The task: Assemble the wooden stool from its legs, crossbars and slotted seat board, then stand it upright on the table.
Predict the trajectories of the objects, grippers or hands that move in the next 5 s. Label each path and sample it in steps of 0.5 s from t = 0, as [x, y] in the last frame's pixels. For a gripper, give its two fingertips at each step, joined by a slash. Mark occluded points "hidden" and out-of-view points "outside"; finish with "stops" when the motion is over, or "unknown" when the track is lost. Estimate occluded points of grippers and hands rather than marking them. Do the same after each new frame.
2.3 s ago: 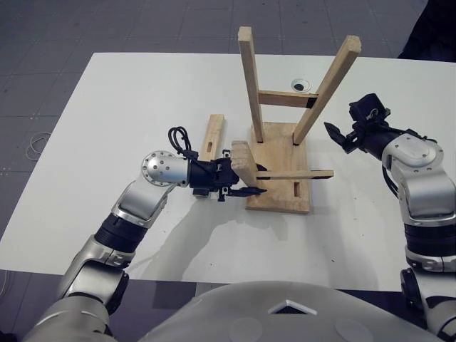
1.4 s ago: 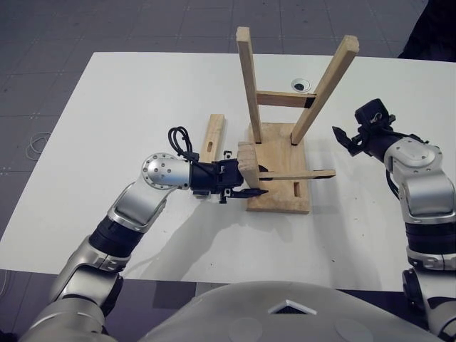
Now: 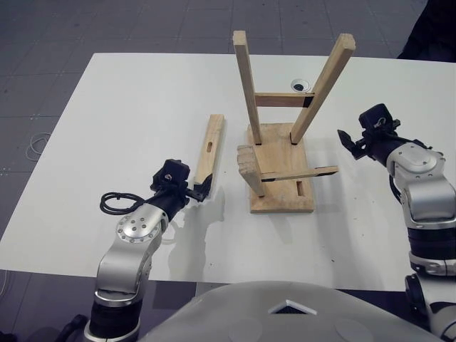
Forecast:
slotted wooden stool leg: [209, 151] [195, 144] [182, 137] [141, 59] [145, 5] [203, 3] [264, 10] [274, 15] [269, 6] [263, 3] [283, 4]
left gripper: [180, 168]/[212, 174] [174, 166]/[199, 171] [167, 164]/[186, 167] [125, 91]/[155, 93] [124, 17]/[165, 22] [178, 15]/[215, 24] [226, 58]/[253, 71] [234, 65]/[259, 78] [238, 34]/[268, 45] [241, 5]/[280, 22] [236, 34]/[262, 66]
right gripper: [338, 130]/[366, 113] [347, 115]/[378, 100] [356, 101]/[390, 88] [356, 38]/[393, 33] [338, 0]/[379, 0] [293, 0]/[321, 0] [294, 0]/[280, 0] [288, 0]/[280, 0] [294, 0]/[285, 0] [303, 0]/[292, 0] [317, 0]/[308, 0]

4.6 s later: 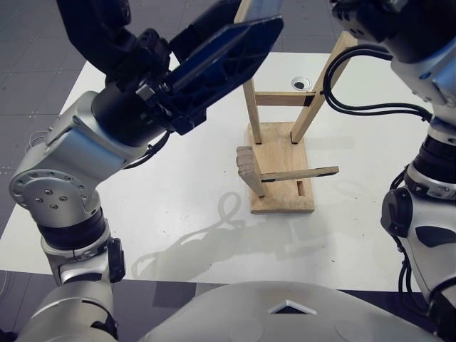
partly assembled wooden stool: [281, 140] [281, 140] [281, 140] [281, 140] [281, 140] [281, 139] [279, 134] [277, 127] [275, 120] stops
slotted wooden stool leg: [261, 3] [300, 5] [368, 28] [393, 63] [391, 71] [381, 98] [364, 117] [346, 123] [328, 129] [330, 128] [337, 125]
left gripper: [242, 0]/[283, 18] [228, 61]/[252, 93] [216, 156]/[232, 187] [236, 181]/[252, 210] [246, 185]/[261, 214] [245, 184]/[260, 212] [235, 174]/[250, 200] [222, 160]/[239, 185] [210, 146]/[228, 170] [210, 144]/[228, 168] [213, 145]/[230, 170]
right gripper: [304, 0]/[294, 0] [328, 0]/[320, 0] [362, 29]/[361, 27] [362, 79]/[365, 73] [359, 94]/[362, 89] [348, 125]/[353, 118] [331, 145]/[338, 135] [313, 150]/[322, 137] [296, 156]/[306, 139] [295, 154]/[307, 137] [299, 150]/[312, 134]

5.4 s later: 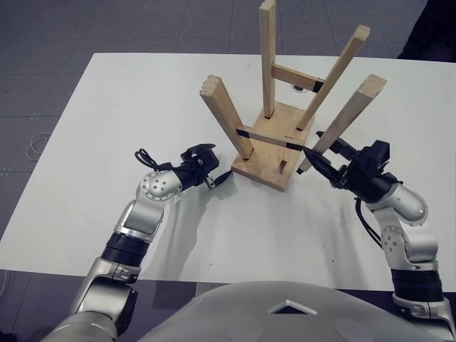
slotted wooden stool leg: [342, 123] [344, 125] [399, 84] [370, 37] [333, 33] [322, 38] [339, 47] [364, 21] [395, 61] [375, 111] [348, 137]
left gripper: [216, 145]/[232, 171] [205, 133]/[225, 158] [192, 133]/[214, 157] [192, 81]/[227, 132] [226, 77]/[254, 134] [224, 53]/[259, 114] [220, 43]/[255, 107] [214, 85]/[242, 135] [204, 117]/[226, 157] [205, 130]/[221, 164] [207, 134]/[222, 168]
right gripper: [302, 147]/[316, 132] [304, 147]/[316, 132] [346, 110]/[357, 96] [363, 5]/[357, 14] [321, 0]/[312, 12] [301, 20]/[297, 32] [299, 40]/[299, 52] [343, 9]/[342, 13] [363, 62]/[368, 56] [324, 131]/[333, 118] [302, 157]/[310, 141]

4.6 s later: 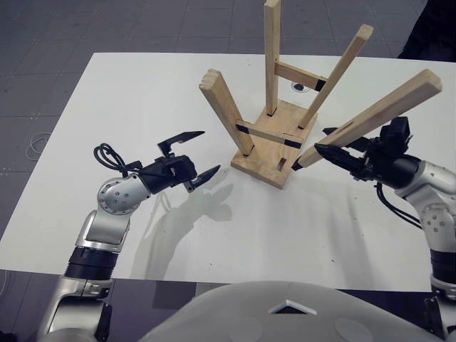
partly assembled wooden stool: [277, 113] [277, 113] [277, 113] [277, 114] [278, 117] [282, 111] [285, 106] stops
slotted wooden stool leg: [368, 120] [343, 141] [336, 139] [329, 141] [329, 137] [331, 129] [331, 122] [323, 122] [322, 123] stops
left gripper: [205, 132]/[220, 165] [207, 135]/[223, 168] [210, 136]/[225, 170] [210, 137]/[226, 170] [207, 133]/[225, 166] [190, 104]/[217, 138] [192, 79]/[222, 110] [276, 64]/[285, 85] [316, 65]/[318, 85] [313, 85]/[315, 103] [302, 78]/[306, 97]
right gripper: [314, 145]/[323, 130] [299, 160]/[307, 144] [294, 156]/[303, 140] [289, 159]/[300, 143] [292, 162]/[302, 144] [296, 154]/[306, 137] [297, 148]/[309, 132] [291, 149]/[304, 132] stops

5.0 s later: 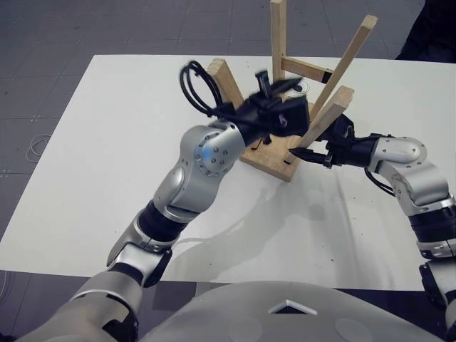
slotted wooden stool leg: [320, 125] [321, 127] [321, 128] [320, 126] [319, 130] [320, 129] [321, 129] [321, 129] [325, 126] [331, 120] [334, 118]
left gripper: [302, 78]/[306, 97] [299, 104]/[300, 115] [297, 116]/[297, 122] [302, 90]/[302, 95] [304, 119]/[305, 124] [327, 108]/[328, 113] [329, 81]/[331, 87] [329, 53]/[331, 60] outside [209, 66]/[213, 70] [224, 52]/[228, 55]
right gripper: [288, 150]/[301, 133] [288, 152]/[302, 135] [288, 153]/[303, 136] [288, 151]/[301, 135] [287, 154]/[301, 138] [288, 154]/[302, 138] [288, 155]/[302, 138] [288, 155]/[302, 138] [292, 153]/[307, 136] [297, 149]/[310, 133] [300, 147]/[313, 130]

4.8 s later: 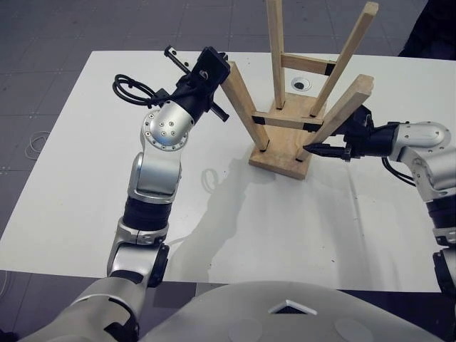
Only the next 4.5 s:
partly assembled wooden stool: [288, 103] [287, 102] [290, 103] [288, 107] [290, 107] [291, 106] [299, 105] [307, 106] [301, 109] [299, 110]
slotted wooden stool leg: [336, 116] [332, 121] [331, 129] [336, 121] [334, 128] [332, 127] [333, 128] [335, 131] [329, 136] [328, 138]
left gripper: [224, 53]/[228, 56] [224, 51]/[228, 54] [222, 46]/[227, 49] [217, 46]/[222, 49] [175, 16]/[181, 19] [159, 4]/[166, 8] [164, 6]/[170, 10] [166, 9]/[172, 12] [167, 12]/[172, 15] [180, 96]/[184, 99]
right gripper: [302, 147]/[314, 130] [298, 148]/[311, 132] [296, 152]/[311, 135] [302, 152]/[313, 135] [300, 153]/[313, 137] [298, 152]/[313, 135] [299, 151]/[316, 136] [301, 152]/[319, 139] [294, 167]/[312, 152] [315, 179]/[331, 160]

